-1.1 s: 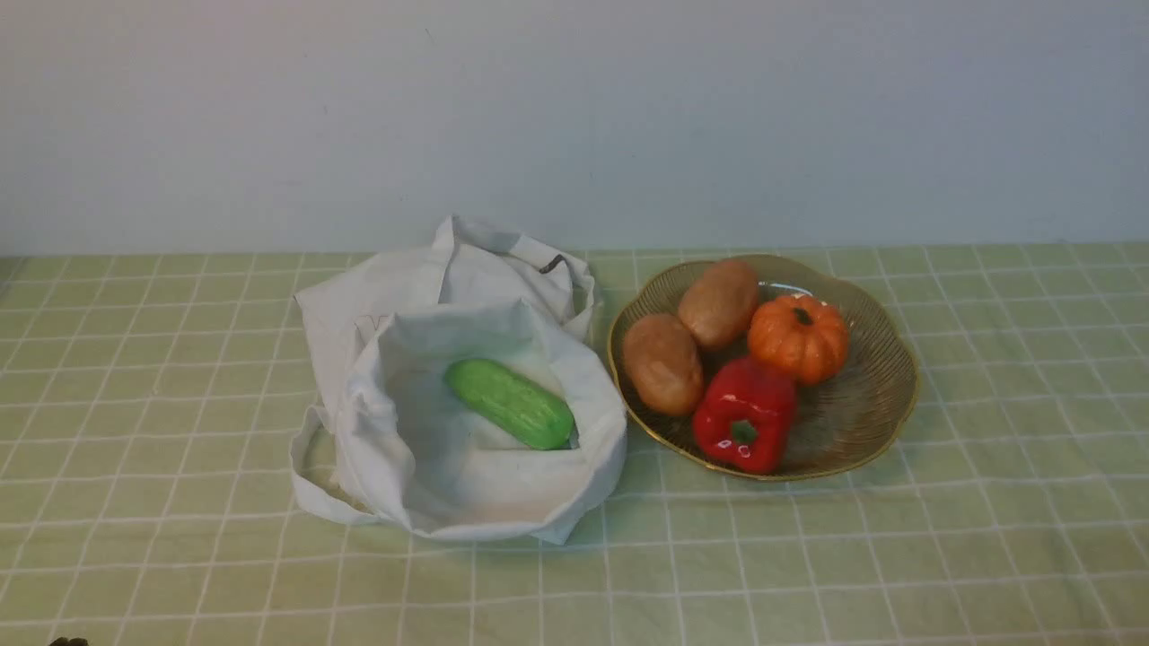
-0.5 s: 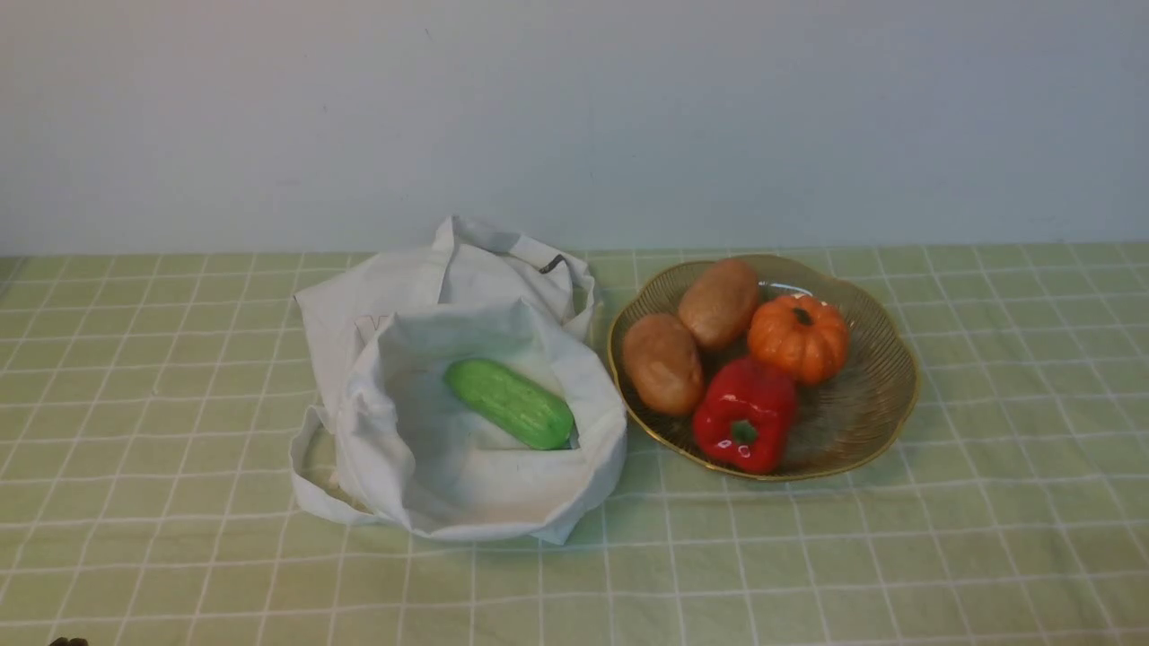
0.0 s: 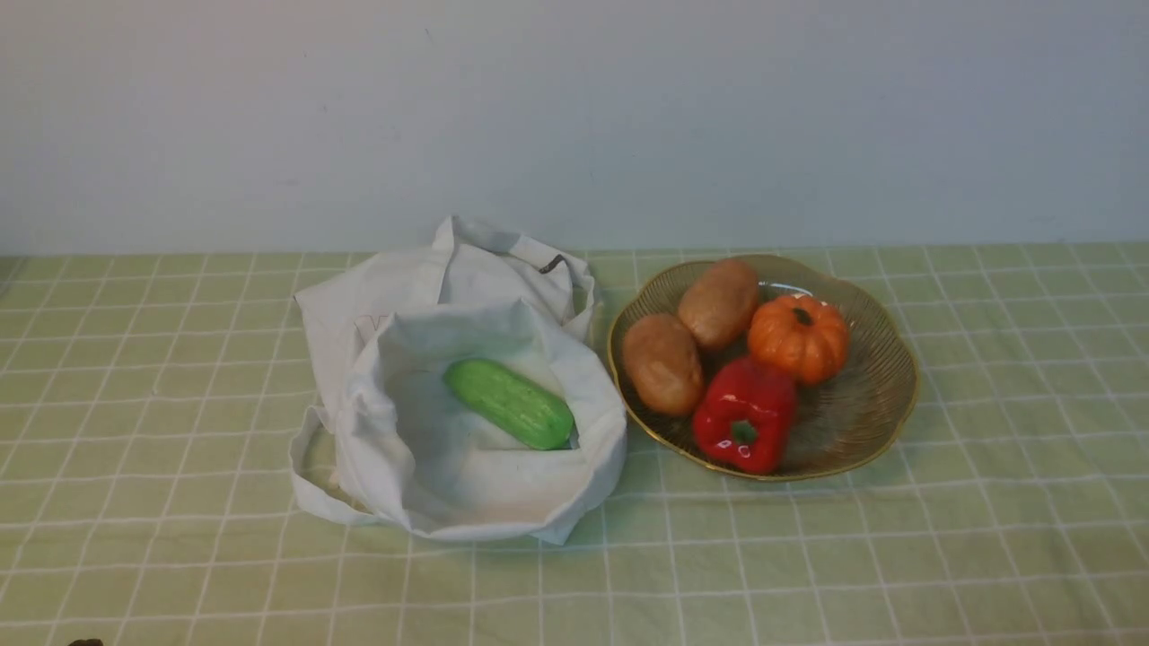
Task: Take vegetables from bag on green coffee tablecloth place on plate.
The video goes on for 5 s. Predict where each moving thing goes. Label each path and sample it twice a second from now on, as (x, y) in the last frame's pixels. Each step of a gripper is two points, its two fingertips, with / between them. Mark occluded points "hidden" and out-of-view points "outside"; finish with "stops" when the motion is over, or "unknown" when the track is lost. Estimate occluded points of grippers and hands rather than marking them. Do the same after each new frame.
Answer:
green cucumber: (510, 402) (510, 402) (510, 402) (510, 402) (510, 402) (510, 402) (495, 394) (534, 380) (611, 361) (752, 326) (838, 317)
robot's left gripper: outside (173, 605)/(173, 605) (253, 537)/(253, 537) (481, 481)/(481, 481) (535, 407)/(580, 411) (493, 407)/(547, 391) (507, 408)/(555, 384) (500, 431)/(547, 423) (616, 400)/(671, 416) (739, 346)/(805, 366) (830, 352)/(889, 368)

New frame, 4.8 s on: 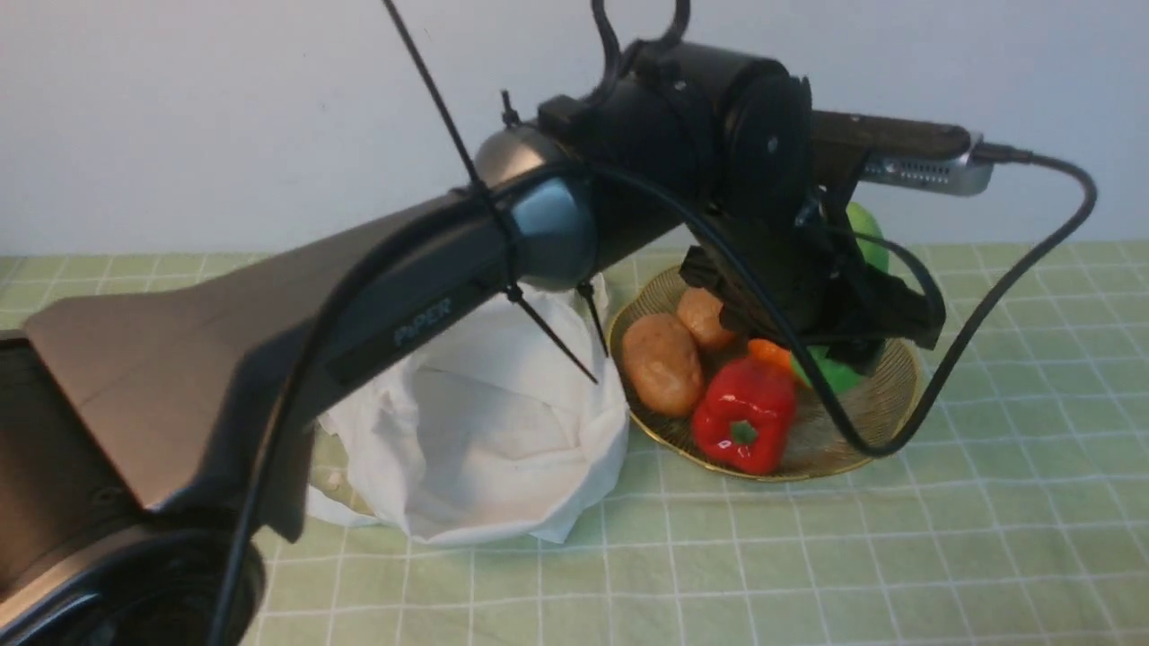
green cucumber: (840, 300) (835, 352) (838, 379) (842, 406) stops
robot's left gripper: (833, 331)/(896, 346) (823, 367)/(887, 384) (805, 330)/(871, 352) (564, 278)/(564, 278) (337, 625)/(337, 625) outside (78, 588)/(79, 588) outside stops

